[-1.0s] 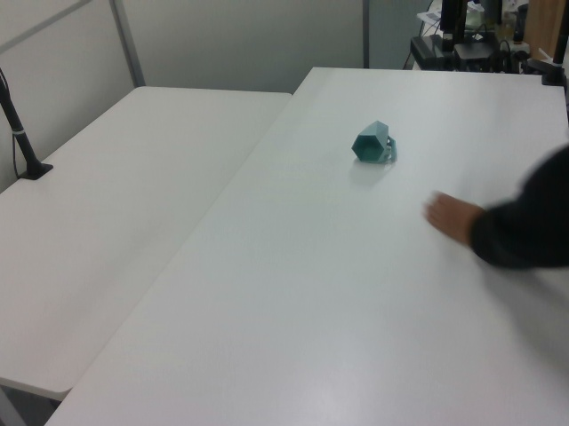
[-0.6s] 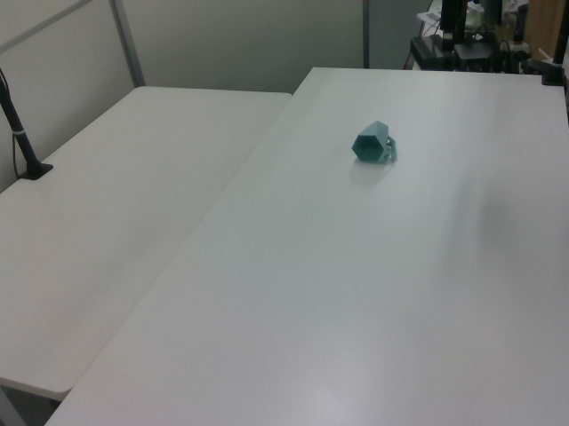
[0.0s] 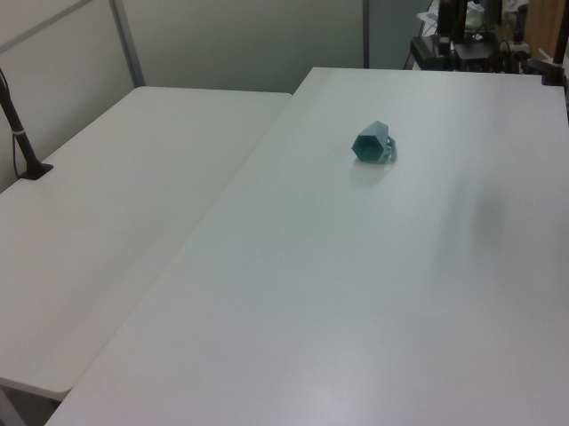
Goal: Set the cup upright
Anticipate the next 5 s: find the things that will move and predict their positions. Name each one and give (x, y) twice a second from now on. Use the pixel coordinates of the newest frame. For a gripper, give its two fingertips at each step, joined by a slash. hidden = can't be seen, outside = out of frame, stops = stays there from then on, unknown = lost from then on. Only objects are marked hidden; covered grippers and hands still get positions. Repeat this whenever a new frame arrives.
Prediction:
teal hexagonal cup: (373, 143) (373, 143) (373, 143) (373, 143) (373, 143) (373, 143) (373, 143) (373, 143) (373, 141) (373, 112) (380, 123)
gripper: (451, 38)/(443, 51) (411, 56)/(396, 78) (375, 81)/(362, 116) (359, 98)/(351, 135) (370, 113)/(363, 148) (374, 116)/(369, 151) (374, 114)/(370, 145) (373, 126)/(372, 136) (371, 126)/(371, 130) (374, 95)/(373, 98) (390, 111)/(388, 113)

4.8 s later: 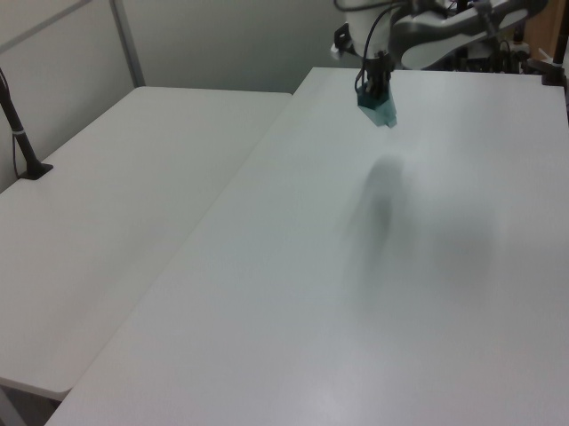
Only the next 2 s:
teal hexagonal cup: (377, 106) (383, 140) (388, 171) (387, 183) (386, 182)
gripper: (385, 89)/(383, 92) (397, 124)/(395, 126) (396, 157)/(394, 159) (394, 166)/(390, 169) (400, 144)/(379, 159)

